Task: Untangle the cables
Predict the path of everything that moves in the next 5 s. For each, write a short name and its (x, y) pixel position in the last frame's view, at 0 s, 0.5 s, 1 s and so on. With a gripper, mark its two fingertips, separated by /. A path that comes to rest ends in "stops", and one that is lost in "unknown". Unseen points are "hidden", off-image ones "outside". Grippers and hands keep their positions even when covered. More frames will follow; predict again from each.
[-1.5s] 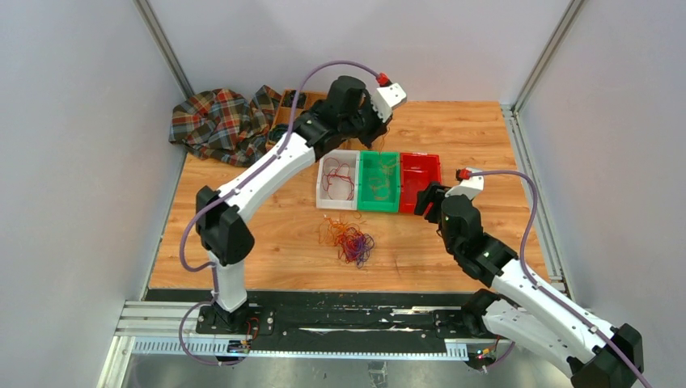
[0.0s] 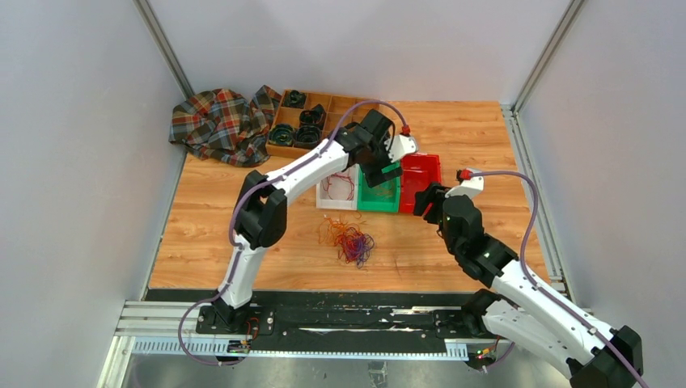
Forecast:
orange cable: (339, 229) (339, 229) (339, 229) (338, 228) (333, 224) (326, 221) (330, 214) (329, 193) (348, 177) (373, 171) (378, 164)
robot's left gripper: (372, 156)/(381, 182) (340, 162)/(348, 193) (324, 203)/(328, 226) (333, 211)/(334, 215) (330, 203)/(330, 204) (329, 192)/(329, 192) (326, 184)/(326, 184) (313, 148)/(313, 148) (319, 124)/(320, 124) (354, 126)/(354, 126) (363, 112)/(363, 112)
robot's right gripper: (418, 192)/(439, 196) (417, 193)/(437, 196) (409, 196)/(428, 198) (407, 197)/(424, 199) (401, 199)/(418, 200) (342, 206)/(362, 195) (325, 209)/(341, 198) (325, 212)/(339, 205) (351, 210)/(373, 201) (394, 188)/(420, 186) (414, 184)/(442, 184)

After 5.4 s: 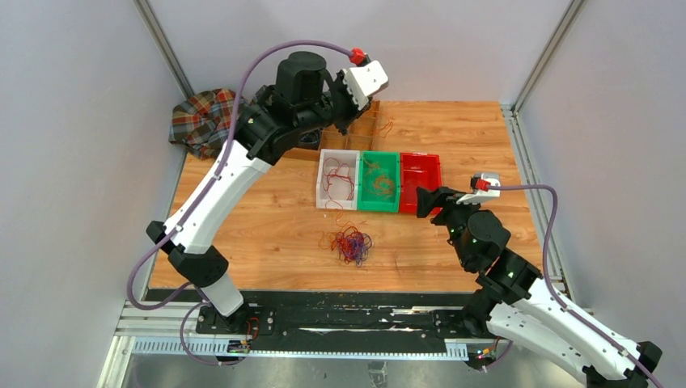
orange cable: (382, 160) (385, 160) (382, 166) (380, 172) (380, 179) stops
robot's left gripper: (370, 105)/(370, 105) (385, 115)/(385, 115) (389, 114)/(389, 114) (378, 136)/(378, 136) (380, 155)/(380, 155) (385, 170)/(385, 170) (387, 174)/(388, 176) (374, 155)/(385, 182) (323, 187)/(331, 215) (324, 195)/(330, 213) (329, 204)/(335, 221)
robot's right gripper: (419, 186)/(446, 188) (432, 187)/(456, 191) (431, 188)/(455, 192) (431, 188)/(455, 192) (431, 189)/(455, 193) (431, 189)/(455, 193) (429, 190)/(453, 194) (428, 191)/(451, 195) (424, 192)/(446, 195) (420, 195)/(441, 197) (411, 197)/(431, 198)

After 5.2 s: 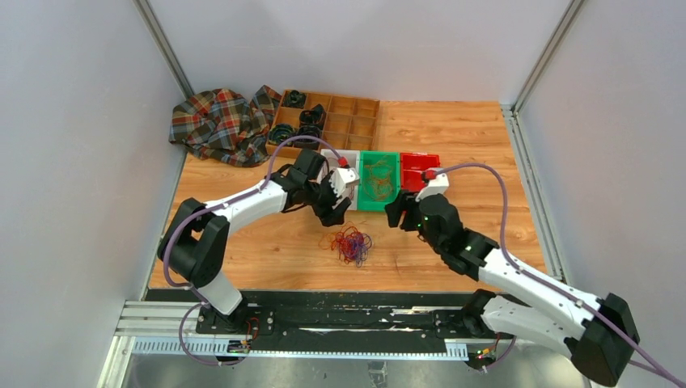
orange cable: (347, 236) (349, 237) (353, 240) (358, 242) (361, 241) (362, 236) (362, 221) (353, 156) (338, 112) (356, 146) (366, 160)
red cable: (348, 243) (353, 248) (358, 252) (365, 254) (373, 256) (378, 252) (385, 254) stops
purple cable bundle: (355, 247) (360, 251) (366, 256) (373, 258) (380, 259) (387, 255) (392, 257) stops
robot's left gripper: (335, 206)/(344, 222) (327, 206)/(337, 219) (328, 213)/(338, 223) (342, 218)/(348, 230) (334, 223)/(338, 236) (333, 227)/(333, 227) (340, 182)/(340, 182) (336, 145)/(336, 145) (314, 90)/(314, 90) (340, 123)/(340, 123) (368, 135)/(368, 135)
robot's right gripper: (386, 206)/(406, 205) (343, 237)/(355, 231) (373, 256)/(375, 255) (380, 256)/(382, 256) (389, 257)/(390, 257) (392, 250)/(393, 250) (377, 229)/(396, 222) (352, 210)/(372, 199) (345, 213)/(362, 205) (384, 213)/(402, 209) (412, 213)/(432, 214)

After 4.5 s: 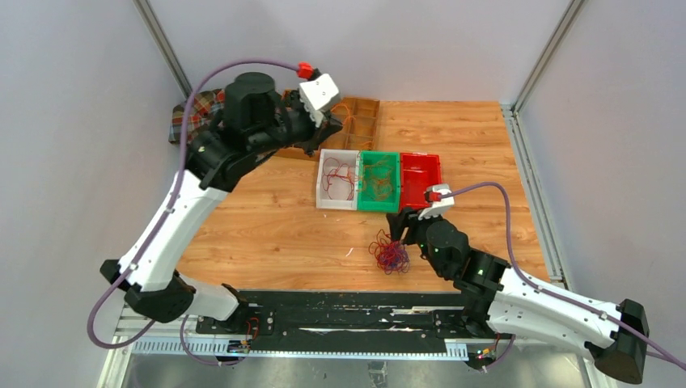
orange cable: (358, 149) (367, 161) (376, 174) (379, 185) (379, 189) (379, 188) (379, 187) hidden (377, 178) stops
red cable: (387, 252) (387, 252) (387, 252) (387, 252) (387, 252) (387, 252) (387, 252) (387, 252) (387, 252) (376, 237) (364, 231)
purple cable bundle: (393, 256) (393, 256) (393, 256) (393, 256) (393, 256) (393, 256) (393, 256) (393, 256) (393, 256) (382, 250) (369, 245)
robot's left gripper: (343, 126)/(343, 126) (369, 136)/(369, 136) (373, 146)/(373, 146) (378, 172)/(378, 172) (376, 184)/(376, 184) (371, 174)/(381, 194) (376, 176)/(384, 198) (369, 229)/(376, 247) (371, 241)/(375, 249) (367, 228)/(367, 229) (351, 206)/(351, 206)
robot's right gripper: (388, 213)/(407, 209) (413, 213)/(433, 214) (419, 215)/(439, 216) (426, 212)/(445, 213) (429, 212)/(449, 213) (431, 209)/(451, 211) (426, 219)/(446, 220) (415, 254)/(432, 253) (413, 257)/(429, 257) (408, 248)/(425, 248) (374, 218)/(395, 211)

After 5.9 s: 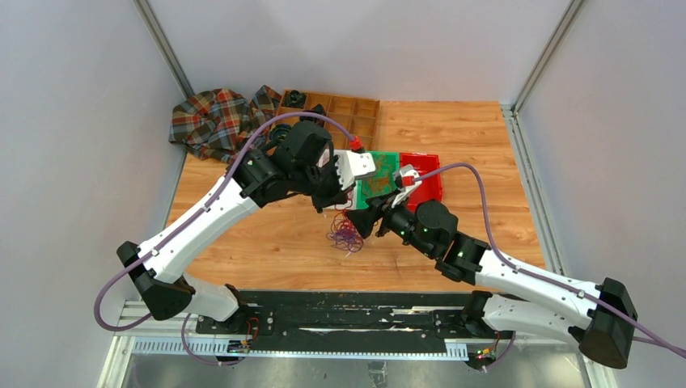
red cable: (344, 223) (346, 219) (348, 216) (349, 212) (351, 182) (339, 153) (293, 109) (315, 137) (326, 144) stops
purple cable bundle: (346, 237) (345, 242) (344, 247) (343, 252) (363, 246) (360, 239) stops
robot's left gripper: (347, 201)/(347, 201) (348, 205)/(348, 205) (353, 201)/(353, 201) (357, 183)/(357, 183) (339, 135)/(339, 135) (306, 79)/(306, 79) (274, 34)/(274, 35) (294, 70)/(294, 70) (310, 92)/(311, 92) (309, 92)/(309, 92) (306, 77)/(306, 77)
robot's right gripper: (346, 211)/(365, 200) (344, 203)/(362, 193) (336, 199)/(354, 191) (347, 207)/(363, 201) (357, 222)/(373, 218) (360, 230)/(376, 226) (362, 234)/(376, 231) (347, 186)/(369, 174) (321, 176)/(343, 159) (314, 177)/(330, 166) (324, 204)/(345, 191)

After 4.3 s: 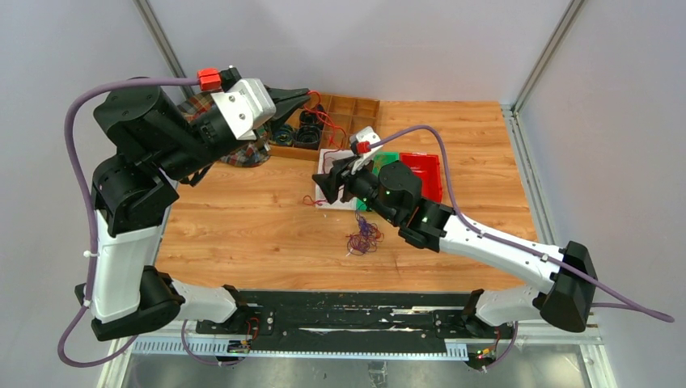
red cable: (325, 146) (329, 143) (331, 158) (337, 166) (338, 173) (338, 181) (338, 186) stops
robot's left gripper: (310, 93)/(310, 93) (300, 79)/(301, 79) (326, 81)/(326, 81) (333, 94)/(333, 94) (333, 109)/(333, 110) (335, 152)/(335, 152) (335, 160)/(335, 160) (336, 164)/(336, 164) (322, 134)/(340, 155) (342, 187)/(355, 212) (332, 215)/(343, 239)
robot's right gripper: (313, 175)/(331, 163) (320, 200)/(339, 188) (345, 200)/(369, 189) (375, 207)/(400, 200) (383, 209)/(408, 203) (383, 210)/(408, 205) (384, 212)/(410, 208) (384, 214)/(410, 209) (384, 217)/(410, 212) (384, 223)/(409, 218) (381, 233)/(405, 227)

